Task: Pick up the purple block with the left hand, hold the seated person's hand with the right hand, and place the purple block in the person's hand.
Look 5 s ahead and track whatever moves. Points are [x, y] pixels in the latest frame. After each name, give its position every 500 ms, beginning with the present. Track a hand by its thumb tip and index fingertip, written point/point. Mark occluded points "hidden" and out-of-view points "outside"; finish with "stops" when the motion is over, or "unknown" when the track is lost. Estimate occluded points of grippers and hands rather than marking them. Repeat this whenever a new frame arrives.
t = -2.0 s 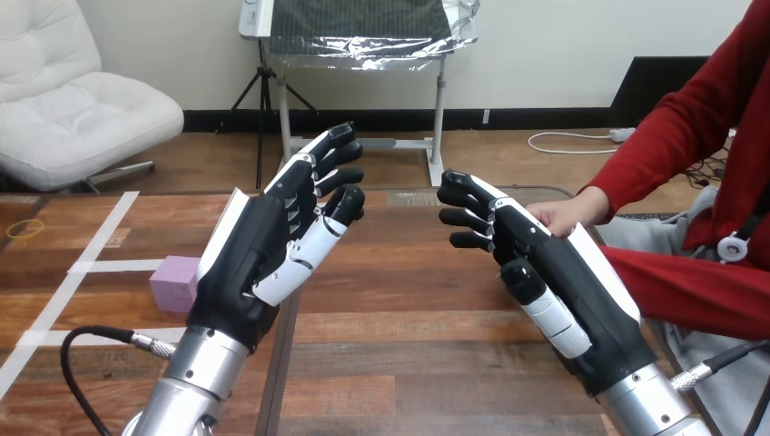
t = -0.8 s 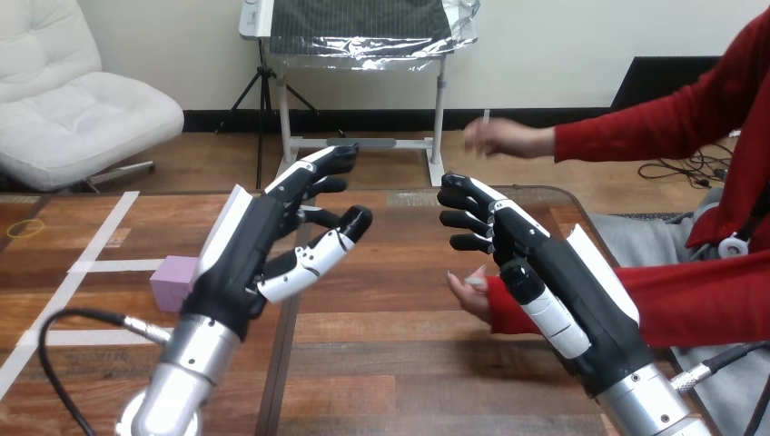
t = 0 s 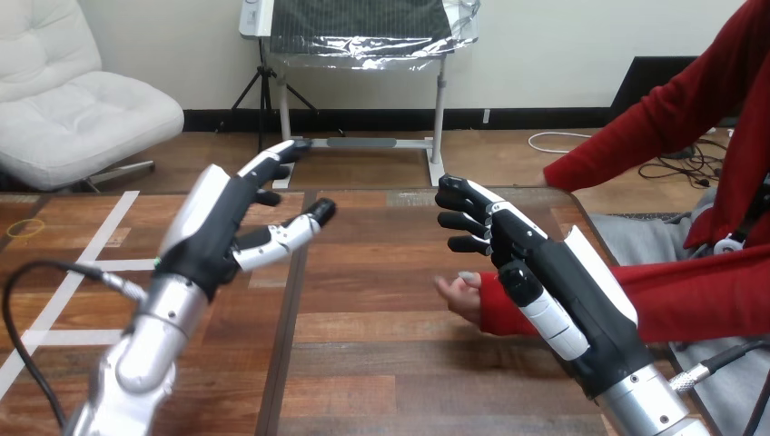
left robot hand: [331, 205]/[309, 143] [313, 208]/[289, 148] [303, 235]/[285, 172] [292, 261]/[280, 195] [271, 273]/[259, 206] [249, 275]/[237, 206] [233, 280]/[224, 206] [220, 287]/[213, 209] [218, 299]/[207, 224] [217, 311]/[202, 240] [205, 320]/[197, 249]
right robot hand: [507, 269]/[440, 182] [505, 273]/[439, 187] [505, 276]/[440, 191] stops
human hand on the left: [458, 275]/[434, 279] [468, 296]/[439, 302] [469, 294]/[445, 296] [470, 291]/[451, 290] [470, 289]/[452, 289] [470, 289]/[452, 289] [468, 289]/[452, 290] [466, 289]/[452, 290] [463, 291]/[453, 290] [461, 292]/[453, 290] [461, 297]/[454, 290]

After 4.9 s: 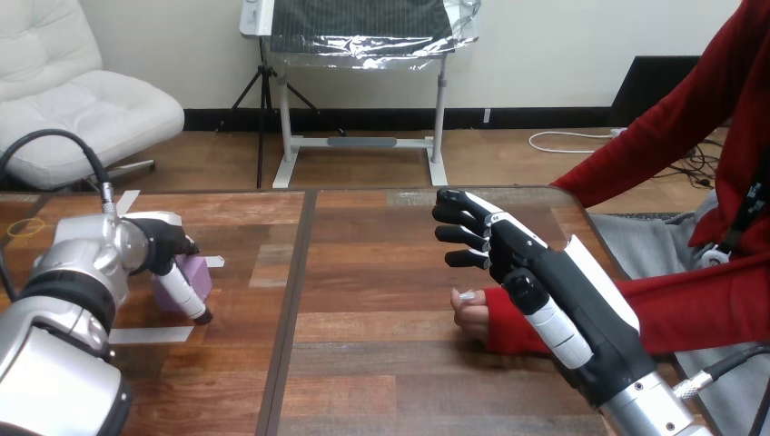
purple block: [180, 284] [180, 284] [180, 284] [181, 290] [182, 295] [182, 295] [182, 295] [177, 298] [168, 307] stops
left robot hand: [208, 320]/[197, 249] [191, 319]/[196, 248] [188, 312]/[196, 248] [195, 297]/[202, 247] [200, 287]/[205, 251] [198, 289]/[200, 257] [195, 300]/[197, 264] [189, 312]/[192, 267] [178, 322]/[185, 267] stops

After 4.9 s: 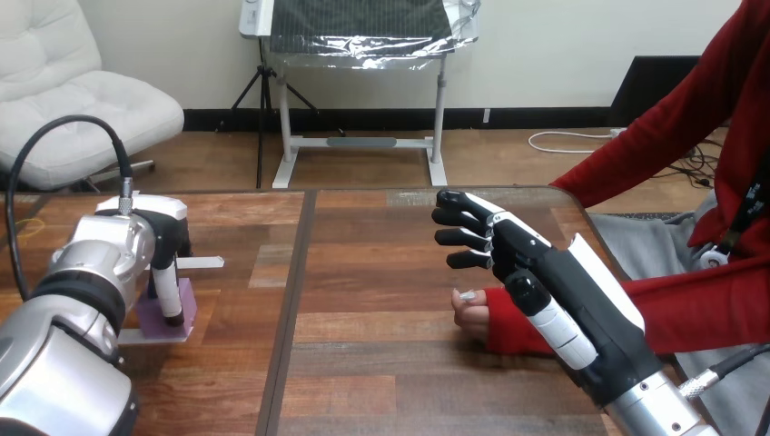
purple block: [167, 307] [167, 308] [170, 309] [181, 305] [193, 301] [199, 294] [201, 285] [203, 275] stops
left robot hand: [176, 323]/[184, 265] [178, 323]/[183, 266] [182, 323]/[184, 264] [196, 316]/[193, 256] [211, 310]/[203, 247] [217, 297]/[208, 239] [217, 280]/[210, 232] [218, 262]/[213, 225] [218, 250]/[214, 214] [219, 239]/[215, 201] [214, 232]/[209, 173]

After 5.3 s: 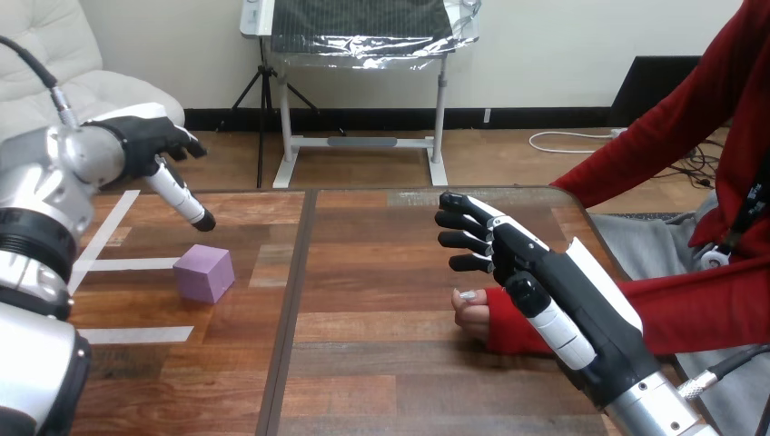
left robot hand: [211, 228]/[203, 154] [209, 246]/[207, 152] [216, 268]/[215, 171] [224, 289]/[223, 190] [222, 297]/[225, 205] [217, 301]/[226, 219] [213, 305]/[225, 232] [208, 309]/[217, 240] [203, 312]/[210, 249] [199, 315]/[206, 254] [198, 318]/[205, 253]

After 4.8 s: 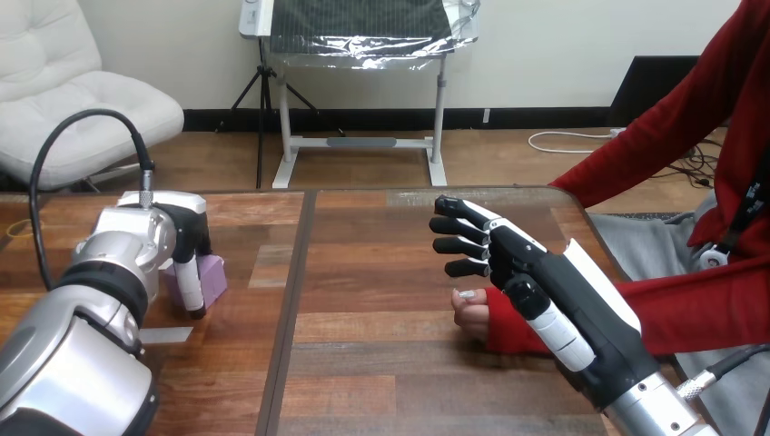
purple block: [196, 281] [194, 278] [194, 278] [194, 278] [191, 287] [187, 302] [184, 312] [183, 317] stops
left robot hand: [199, 317]/[206, 254] [197, 319]/[205, 252] [196, 320]/[204, 253] [200, 315]/[204, 238] [204, 314]/[206, 243] [207, 317]/[209, 264] [209, 321]/[210, 279] [208, 326]/[209, 286] [207, 330]/[208, 291] [207, 330]/[208, 291] [212, 329]/[211, 285]

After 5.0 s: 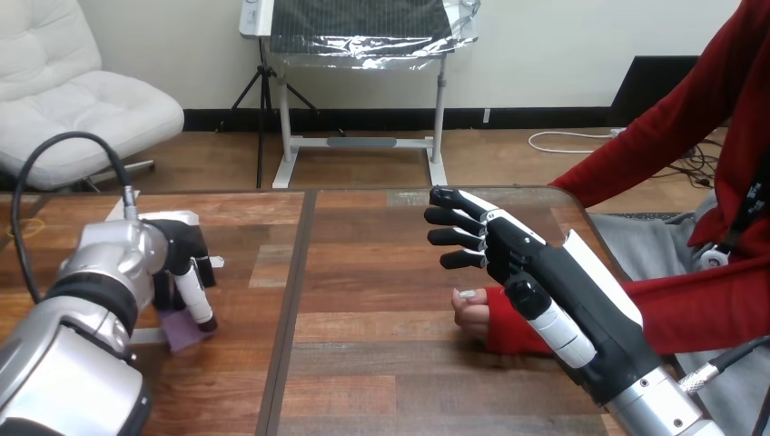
purple block: [185, 320] [195, 317] [200, 303] [202, 275] [203, 262] stops
left robot hand: [212, 329]/[211, 285] [223, 319]/[219, 282] [223, 307]/[220, 267] [223, 299]/[222, 256] [220, 292]/[220, 252] [216, 287]/[218, 250] [220, 274]/[222, 235] [227, 259]/[231, 215] [229, 239]/[226, 183] [235, 191]/[209, 113] [248, 160]/[205, 85]

